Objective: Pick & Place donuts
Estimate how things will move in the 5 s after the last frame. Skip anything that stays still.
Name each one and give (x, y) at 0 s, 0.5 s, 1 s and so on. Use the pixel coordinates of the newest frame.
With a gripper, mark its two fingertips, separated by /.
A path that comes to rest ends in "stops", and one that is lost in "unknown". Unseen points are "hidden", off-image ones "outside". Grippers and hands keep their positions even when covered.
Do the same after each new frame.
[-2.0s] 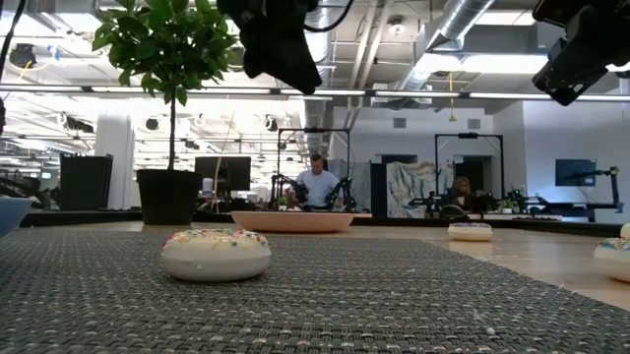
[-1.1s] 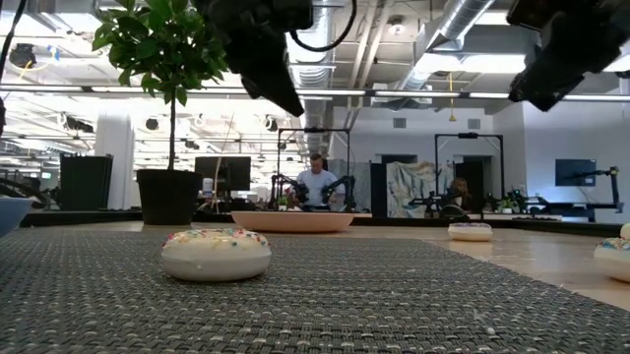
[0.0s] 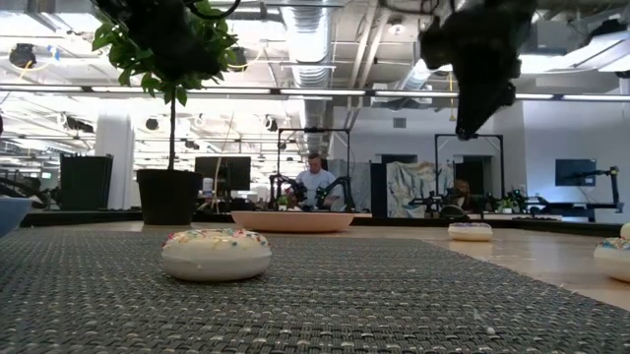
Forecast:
purple-frosted donut: (470, 232) (470, 232) (470, 232) (470, 232) (465, 224) (453, 204) (419, 199) (368, 206) (328, 210) hidden hidden
robot's right gripper: (461, 140)/(463, 143) (467, 202)/(486, 198) (462, 227)/(487, 225) (461, 234)/(483, 233) (462, 233)/(479, 235) (458, 223)/(474, 226) (358, 125)/(371, 137) (310, 181)/(324, 186) (318, 209)/(334, 211) (314, 205)/(335, 208) (330, 161)/(347, 167)

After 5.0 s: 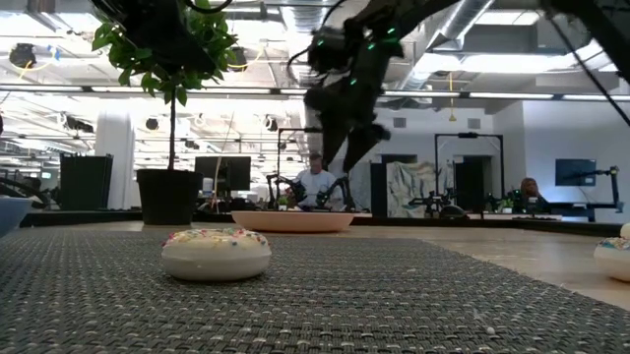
robot's left gripper: (216, 68)/(216, 68) (222, 65)/(222, 65) (244, 50)/(244, 43) (258, 46)/(253, 35) (290, 46)/(284, 36) (262, 98)/(280, 76) (265, 102)/(306, 68) (258, 107)/(314, 69) (226, 210)/(304, 193) (176, 267)/(260, 269) (172, 267)/(255, 270)
robot's right gripper: (330, 161)/(347, 167) (422, 105)/(427, 116) (509, 117)/(509, 117) (506, 106)/(506, 107) (537, 108)/(537, 108) (581, 107)/(581, 107) (592, 104)/(592, 104) (596, 111)/(596, 111) stops

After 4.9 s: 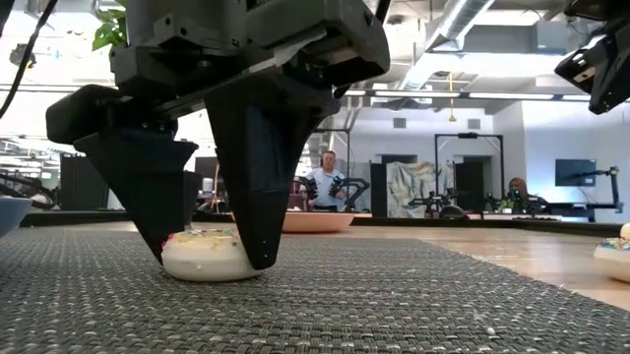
cream donut with rainbow sprinkles: (216, 255) (210, 255) (207, 254) (262, 208) (350, 138) (320, 163) (291, 190) (275, 208) (278, 209) hidden hidden
robot's left gripper: (173, 267)/(257, 270) (176, 268)/(246, 271) (182, 268)/(244, 270) (222, 238)/(285, 231) (354, 141)/(391, 127) (311, 165)/(323, 167) (274, 201)/(285, 205) (269, 208)/(280, 213) (272, 211)/(285, 214) (270, 204)/(286, 207) (323, 132)/(340, 129)
robot's right gripper: (596, 113)/(596, 113) (596, 113)/(596, 113) (596, 112)/(596, 112) (592, 115)/(592, 115) (581, 110)/(581, 110) (553, 100)/(553, 100) (522, 95)/(522, 95) (510, 95)/(510, 95) stops

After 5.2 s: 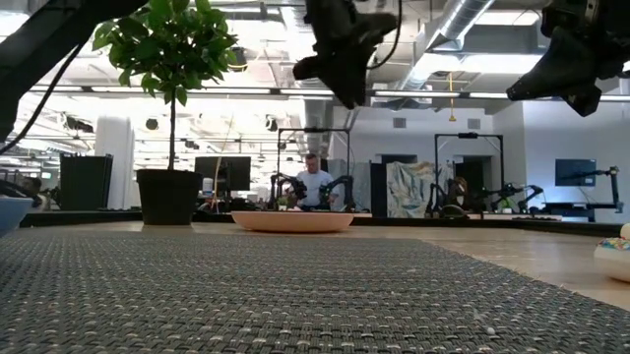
robot's left gripper: (349, 109)/(359, 105) (437, 28)/(437, 28) (427, 61)/(427, 61) (348, 37)/(348, 37) (274, 36)/(274, 36) (291, 2)/(291, 2) stops
robot's right gripper: (510, 96)/(510, 96) (509, 103)/(509, 103) (506, 104)/(506, 104) (506, 104)/(506, 104) (505, 103)/(505, 103) (510, 108)/(510, 108) (564, 172)/(564, 172) (608, 184)/(605, 184) outside/(618, 184) outside/(616, 183) outside/(619, 192)

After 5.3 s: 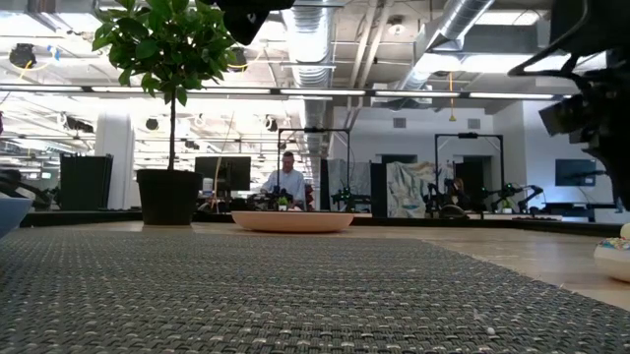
pale yellow donut: (628, 234) (627, 234) (625, 228) (611, 184) (508, 98) (234, 43) (33, 83) (1, 117) (1, 151) (1, 172) (2, 154)
robot's left gripper: outside (293, 1)/(293, 1) (292, 2)/(292, 2) (285, 19)/(285, 19) (251, 44)/(251, 44) (196, 14)/(196, 14) (163, 8)/(163, 8) (155, 23)/(155, 23) stops
robot's right gripper: outside outside outside outside/(617, 188) (529, 117)/(525, 127) (253, 78)/(268, 94) outside/(45, 119) outside/(35, 123) outside/(66, 147) outside outside/(35, 56)

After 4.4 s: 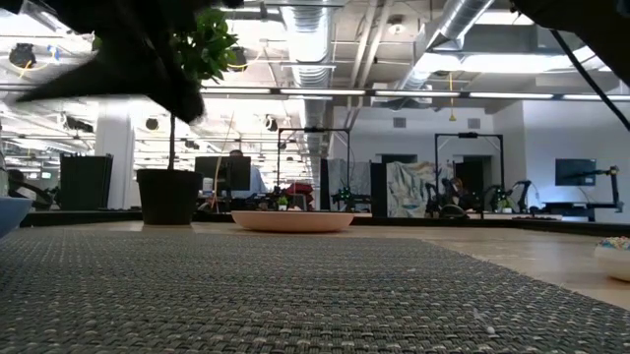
pale yellow donut: (1, 179) (3, 143) (1, 189) stops
robot's left gripper: (155, 23)/(155, 23) (155, 23)/(155, 23) (155, 22)/(155, 22) (155, 22)/(155, 22) (157, 22)/(157, 22) (156, 21)/(156, 21) (161, 17)/(161, 17) (161, 18)/(161, 18) outside outside outside
robot's right gripper: outside/(42, 106) outside/(42, 79) outside outside outside outside outside outside (271, 52)/(271, 52) (468, 86)/(468, 86) (609, 110)/(609, 110)

